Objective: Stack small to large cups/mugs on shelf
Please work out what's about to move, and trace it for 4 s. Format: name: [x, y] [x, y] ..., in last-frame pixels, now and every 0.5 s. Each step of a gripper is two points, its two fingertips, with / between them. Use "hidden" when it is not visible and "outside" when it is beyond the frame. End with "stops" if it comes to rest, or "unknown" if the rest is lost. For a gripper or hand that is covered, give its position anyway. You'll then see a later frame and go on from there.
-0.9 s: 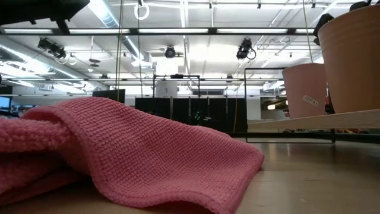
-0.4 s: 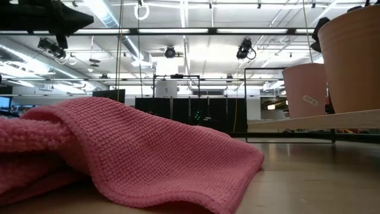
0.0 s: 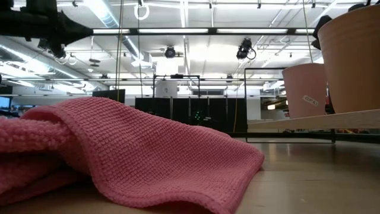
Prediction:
robot's left gripper: [94, 33]/[94, 32] [91, 57]/[91, 56] [89, 66]/[89, 65] stops
robot's right gripper: [314, 46]/[317, 48] [314, 68]/[317, 69] [314, 79]/[317, 79] [315, 82]/[317, 82] stops

